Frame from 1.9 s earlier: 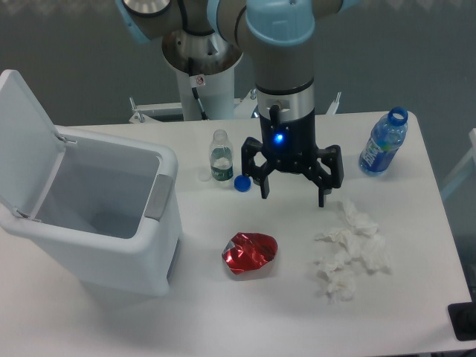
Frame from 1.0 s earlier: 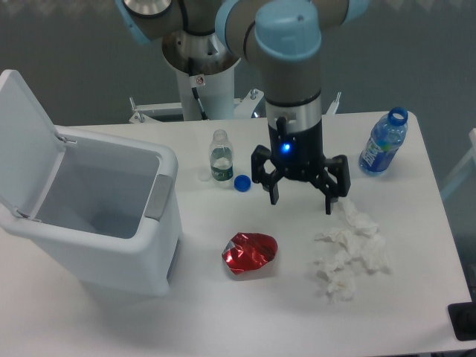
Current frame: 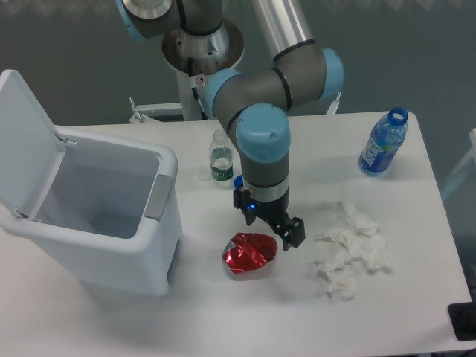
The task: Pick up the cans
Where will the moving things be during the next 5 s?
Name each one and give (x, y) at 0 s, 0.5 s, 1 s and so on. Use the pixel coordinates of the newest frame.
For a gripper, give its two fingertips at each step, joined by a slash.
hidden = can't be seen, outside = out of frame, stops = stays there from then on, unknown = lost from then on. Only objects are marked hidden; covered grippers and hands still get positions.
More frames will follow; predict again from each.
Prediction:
crushed red can: (250, 253) (250, 253) (250, 253) (250, 253) (249, 253) (249, 255) (249, 256) (250, 258) (251, 262) (253, 266) (255, 270)
gripper: (284, 246)/(251, 222) (278, 246)/(248, 221) (276, 249)/(247, 224) (269, 250)/(241, 225) (270, 253)/(242, 227) (276, 258)/(246, 232) (275, 259)/(246, 233) (275, 260)/(246, 234) (284, 266)/(252, 242) (290, 267)/(256, 245) (294, 268)/(259, 248)

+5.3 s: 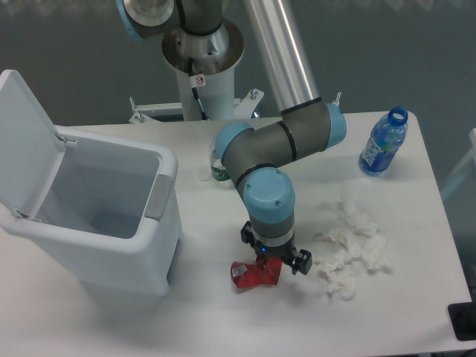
crushed red can: (256, 272) (258, 275) (254, 287) (211, 316) (180, 328) (180, 328) (184, 324) (195, 315) stops
white lidded trash bin: (88, 198) (88, 198) (88, 198) (88, 198) (88, 196) (88, 196) (88, 196) (88, 196) (85, 197) (76, 199) (70, 200)
gripper: (294, 269)/(260, 250) (291, 268)/(261, 253) (285, 266)/(267, 257) (283, 265)/(270, 259) (303, 272)/(269, 256) (306, 269)/(262, 263) (278, 269)/(234, 277) (271, 270)/(227, 278) (265, 290)/(223, 277) (231, 306)/(200, 279) (230, 319)/(199, 291)

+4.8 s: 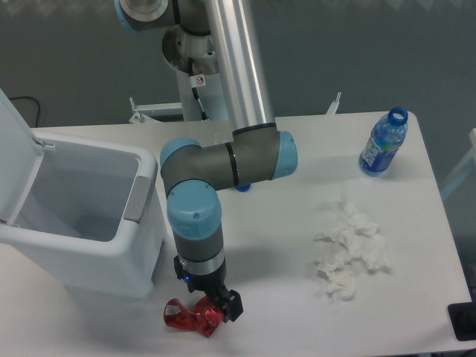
gripper: (223, 318)/(192, 290) (230, 319)/(200, 291) (229, 321)/(199, 292) (228, 322)/(198, 294) (228, 321)/(196, 295) (228, 321)/(196, 296) (228, 321)/(198, 296) (231, 319)/(200, 295) (230, 320)/(200, 295) (227, 318)/(203, 298) (225, 317)/(205, 300)

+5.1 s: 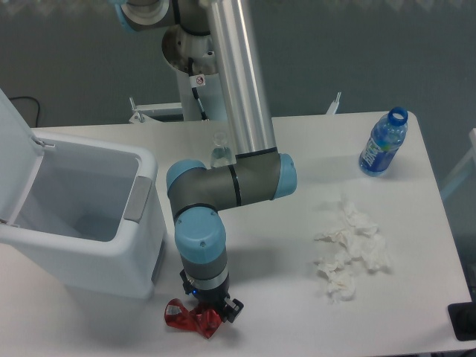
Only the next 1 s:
crushed red can: (195, 317) (195, 317) (222, 312)
gripper: (225, 317)/(205, 300) (224, 316)/(206, 301) (252, 311)/(232, 296)

